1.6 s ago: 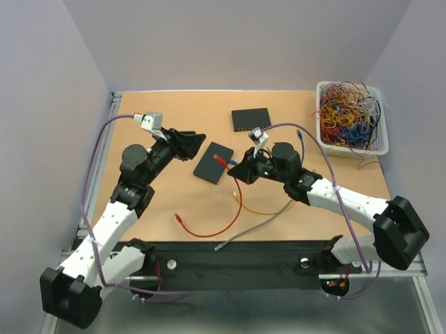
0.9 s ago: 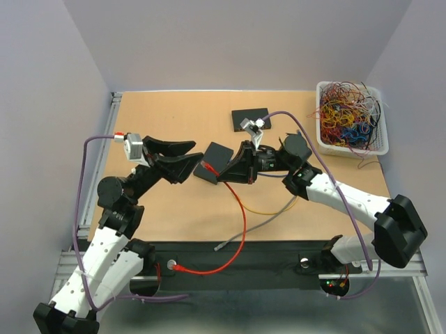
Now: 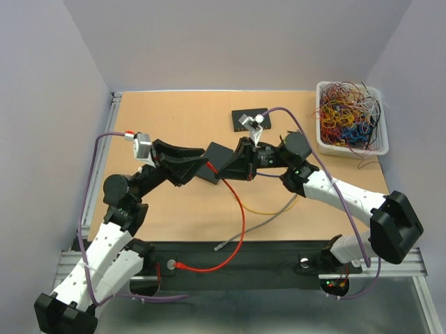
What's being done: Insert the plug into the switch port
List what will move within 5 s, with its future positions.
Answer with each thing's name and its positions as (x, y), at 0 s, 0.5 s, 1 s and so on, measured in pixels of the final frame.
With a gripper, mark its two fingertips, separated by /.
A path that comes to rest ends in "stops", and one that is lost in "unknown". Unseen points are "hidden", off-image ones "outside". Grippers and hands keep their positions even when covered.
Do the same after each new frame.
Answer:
red network cable: (243, 230) (242, 226) (242, 223) (244, 220) (246, 220) (247, 220) (247, 219) (252, 222) (256, 218) (258, 208) (257, 201)
robot's left gripper: (204, 149)/(207, 156) (208, 151)/(209, 154) (207, 143)/(209, 145) (202, 145)/(204, 145) (203, 146)/(205, 146) (203, 146)/(205, 146) (203, 146)/(205, 146) (198, 144)/(207, 144) (198, 145)/(205, 150) (198, 149)/(204, 157) (204, 154)/(206, 157)
robot's right gripper: (214, 174)/(214, 174) (214, 174)/(214, 174) (214, 173)/(214, 162) (217, 152)/(226, 144) (208, 156)/(217, 148) (202, 163)/(207, 158) (204, 157)/(205, 157) (205, 166)/(206, 165) (206, 169)/(206, 168) stops

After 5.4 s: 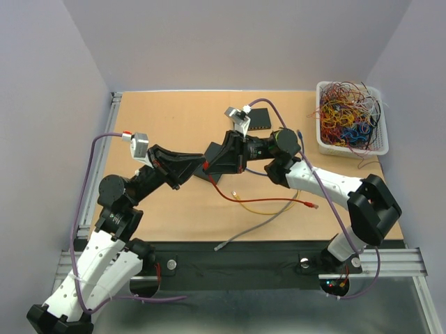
red network cable: (252, 200) (231, 191) (218, 190) (218, 189) (218, 192) (219, 191) (224, 187) (249, 180) (266, 182) (279, 193) (283, 196)
robot's left gripper: (205, 155)/(205, 156) (201, 149)/(201, 149) (190, 141)/(191, 140) (190, 141)/(191, 140) (191, 142)/(192, 142) (192, 143)/(193, 142) (192, 142)/(192, 142) (188, 145)/(197, 141) (185, 147)/(200, 140) (185, 151)/(199, 145) (193, 153)/(205, 149)
robot's right gripper: (203, 170)/(203, 169) (213, 160)/(208, 154) (211, 144)/(214, 140) (197, 152)/(202, 147) (195, 149)/(199, 145) (191, 154)/(195, 151) (192, 152)/(194, 151) (214, 151)/(215, 149) (243, 143)/(246, 142) (238, 179)/(240, 178) (231, 181)/(233, 180)

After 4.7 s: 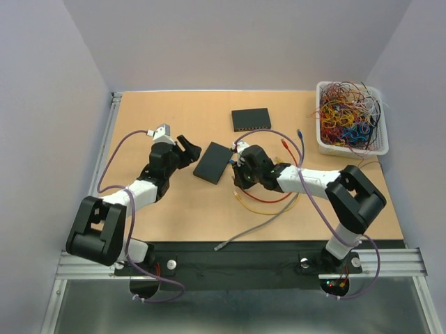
red network cable: (284, 198) (282, 195) (280, 192) (278, 189) (276, 187) (274, 184) (273, 182) (272, 181) (271, 180) (270, 176) (270, 175)
robot's left gripper: (187, 153)/(200, 148) (196, 154)/(207, 151) (199, 158)/(210, 155) (201, 156)/(211, 154) (203, 155)/(213, 154) (204, 155)/(214, 155) (203, 154)/(213, 154) (203, 154)/(213, 153) (203, 154)/(214, 153) (200, 153)/(211, 152) (200, 152)/(212, 151)
robot's right gripper: (235, 183)/(237, 181) (228, 178)/(230, 177) (225, 176)/(227, 175) (224, 177)/(226, 176) (225, 176)/(226, 175) (224, 177)/(226, 175) (224, 174)/(226, 173) (225, 173)/(226, 172) (223, 172)/(224, 171) (220, 169)/(222, 167) (220, 168)/(221, 166)

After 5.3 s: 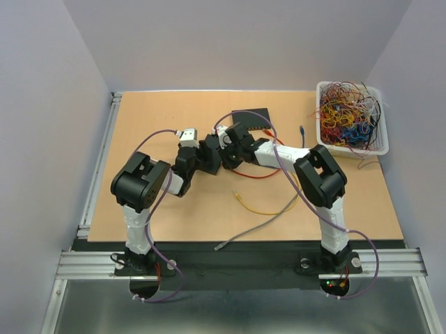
red network cable: (270, 175) (272, 175) (297, 172) stops
black network switch: (211, 154) (212, 154) (236, 169) (236, 169) (236, 169) (231, 169) (219, 167) (208, 166) stops
blue network cable: (282, 168) (282, 168) (301, 173) (301, 173) (301, 173) (298, 173) (289, 173) (277, 175) stops
robot's left gripper: (201, 151)/(212, 151) (201, 151)/(213, 151) (222, 163)/(232, 163) (208, 163)/(219, 162) (204, 166)/(215, 164) (205, 163)/(216, 162) (202, 162)/(213, 161) (197, 160)/(208, 158) stops
robot's right gripper: (220, 166)/(221, 165) (220, 165)/(221, 164) (201, 146)/(209, 134) (234, 148)/(249, 143) (244, 172)/(258, 169) (235, 169)/(246, 168) (219, 169)/(228, 169) (217, 171)/(227, 170) (242, 172)/(256, 169) (251, 187)/(264, 184) (252, 184)/(260, 182)

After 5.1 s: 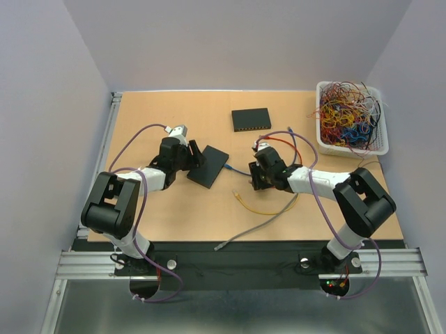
red network cable: (296, 174) (297, 192) (292, 199) (279, 195) (272, 193) stops
robot's right gripper: (252, 184)/(260, 182) (254, 185)/(256, 184) (246, 187)/(248, 186) (227, 182)/(229, 181) (221, 182)/(222, 181) (219, 184)/(221, 183) stops

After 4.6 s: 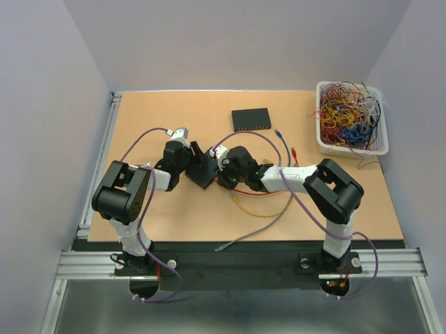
red network cable: (269, 193) (269, 194) (270, 192) (271, 182) (268, 169) (259, 164) (246, 161) (240, 161) (223, 157) (213, 154) (213, 154)
black network switch: (206, 168) (206, 168) (206, 167) (204, 166) (201, 166) (192, 167) (182, 163) (179, 154) (166, 135) (159, 127) (159, 127)
blue network cable: (272, 176) (273, 176) (274, 175) (273, 169) (269, 163) (261, 162) (252, 158) (246, 159) (225, 163) (215, 168) (215, 168)
yellow network cable: (284, 210) (284, 210) (284, 210) (284, 210) (283, 208) (278, 206) (272, 203) stops
grey network cable: (274, 221) (274, 221) (274, 221) (273, 220) (272, 219) (270, 216) (267, 213) stops
robot's left gripper: (197, 160)/(208, 158) (197, 160)/(208, 158) (198, 159)/(208, 157) (194, 162)/(204, 159) (195, 161)/(206, 158) (176, 168)/(194, 162) (170, 169)/(188, 162) (173, 171)/(190, 162) (157, 157)/(175, 146) (157, 158)/(174, 146) (170, 160)/(186, 151)
robot's right gripper: (216, 183)/(218, 181) (217, 182)/(218, 181) (216, 182)/(217, 180) (217, 174)/(218, 173) (219, 173)/(220, 172) (206, 170)/(207, 168) (200, 170)/(201, 169) (196, 168)/(198, 167) (157, 145)/(168, 138) (180, 149)/(197, 139) (213, 153)/(233, 145)

